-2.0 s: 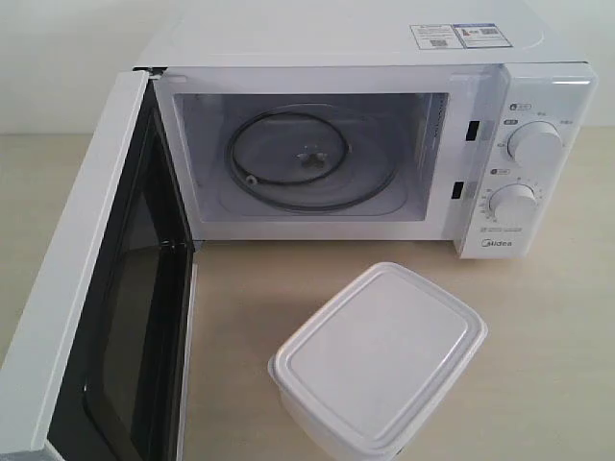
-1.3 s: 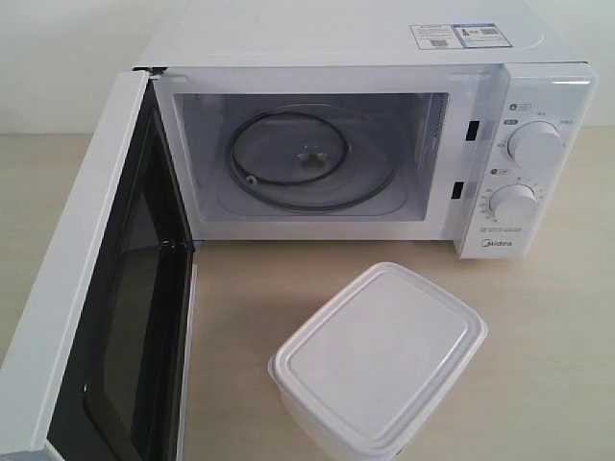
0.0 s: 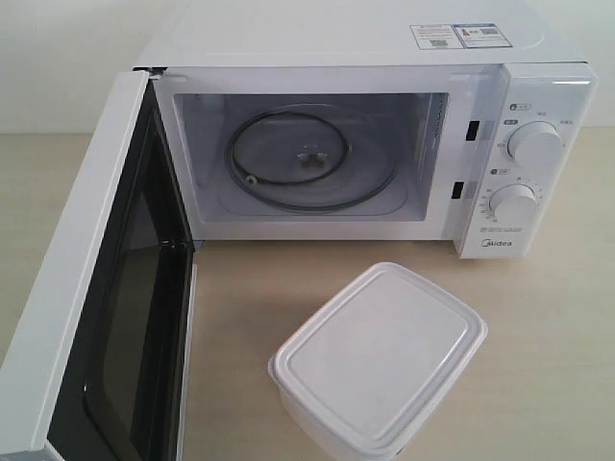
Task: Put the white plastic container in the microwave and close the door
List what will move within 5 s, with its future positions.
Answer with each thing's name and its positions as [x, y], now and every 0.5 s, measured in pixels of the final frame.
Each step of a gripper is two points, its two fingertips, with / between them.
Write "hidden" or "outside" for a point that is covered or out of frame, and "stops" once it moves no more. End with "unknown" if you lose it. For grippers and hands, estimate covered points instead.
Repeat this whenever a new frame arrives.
robot's right gripper: outside outside outside outside outside outside outside [525, 209]/[525, 209] [430, 336]/[430, 335] [411, 395]/[411, 395] [413, 345]/[413, 345]

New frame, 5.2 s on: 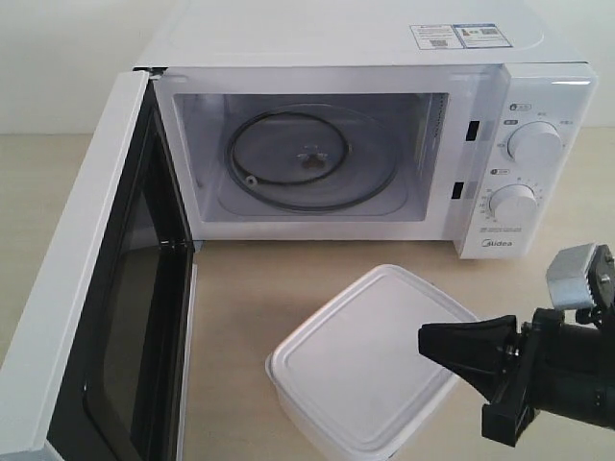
white plastic container: [375, 367] [375, 367] [375, 367] [370, 361] [360, 348] [358, 345] stops
robot's right gripper: [419, 335]/[420, 335] [476, 344]/[476, 344] [485, 381]/[485, 381] [460, 379]/[460, 379] [438, 283]/[439, 283] [454, 276]/[454, 276] [487, 350]/[487, 350] [476, 343]/[502, 369] [450, 339]/[474, 368] [429, 332]/[451, 363] [399, 323]/[423, 350]

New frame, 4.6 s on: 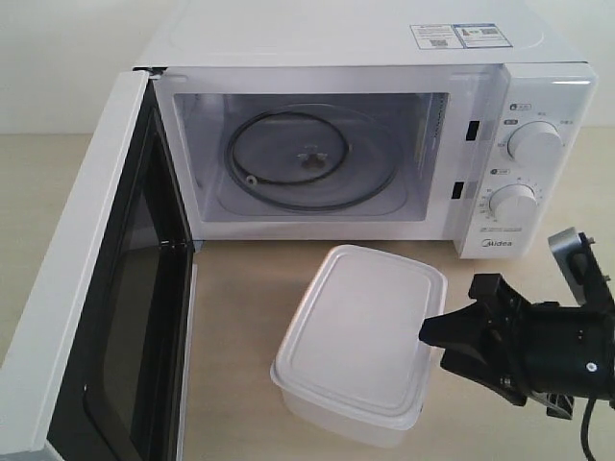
white plastic container: [358, 345] [355, 343] [352, 342] [352, 342] [352, 342] [342, 321] [325, 286] [307, 252] [338, 167] [318, 166] [320, 155]
robot's right gripper: [421, 327]/[443, 357] [400, 323]/[424, 351] [404, 333]/[430, 363] [393, 339]/[419, 369] [399, 335]/[425, 365] [406, 344]/[412, 351] [394, 335]/[400, 342] [354, 277]/[360, 285] [366, 196]/[369, 205] [336, 192]/[340, 201] [335, 174]/[338, 183]

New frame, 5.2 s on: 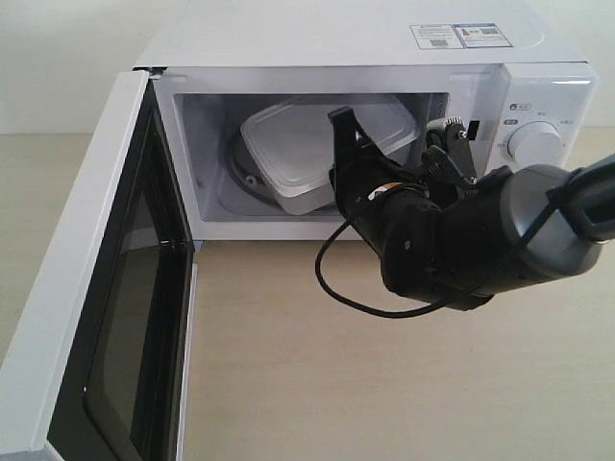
white plastic container: [327, 148] [325, 138] [308, 138] [311, 147] [317, 153] [317, 153] [317, 153] [319, 150] [324, 147] stops
robot's right gripper: [343, 165]/[346, 173] [338, 149]/[341, 157] [314, 157]/[317, 165] [321, 133]/[333, 169] [320, 145]/[332, 179] [299, 201]/[303, 204] [286, 229]/[286, 229] [283, 188]/[283, 188] [289, 193]/[289, 193] [331, 217]/[331, 217] [412, 248]/[412, 248]

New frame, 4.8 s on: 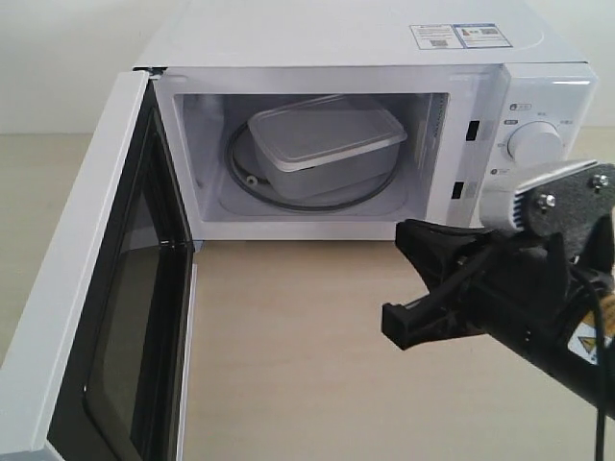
microwave door: [110, 293] [110, 293] [110, 293] [110, 293] [110, 293] [110, 293] [111, 293] [139, 292] [253, 270] [316, 204] [324, 189]
robot's left gripper: outside outside outside outside outside outside outside [80, 315]/[84, 316] [236, 281]/[239, 282] [290, 193]/[294, 194] [287, 167]/[291, 168]
robot's right gripper: [399, 230]/[399, 230] [412, 259]/[412, 259] [445, 207]/[446, 207] [588, 219]/[588, 219] outside outside outside [551, 143]/[551, 143] [581, 115]/[581, 115] [604, 118]/[604, 118] [489, 171]/[489, 171]

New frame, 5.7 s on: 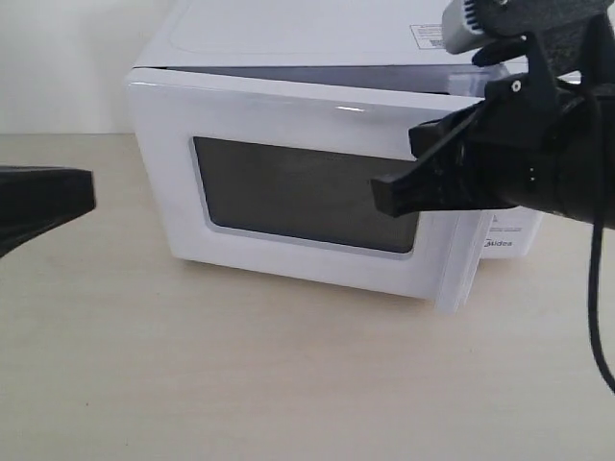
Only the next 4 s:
microwave door: [324, 188] [323, 187] [323, 187] [320, 180] [316, 173] [315, 170] [314, 169] stops
robot's left gripper: [84, 191]/[88, 192] outside outside stops
robot's right gripper: [416, 138]/[417, 138] [417, 121]/[417, 121] [424, 124]/[424, 124] [428, 118]/[428, 118] [449, 122]/[449, 122] [444, 102]/[444, 102] [449, 86]/[449, 86] [426, 72]/[426, 72] [444, 144]/[444, 144]

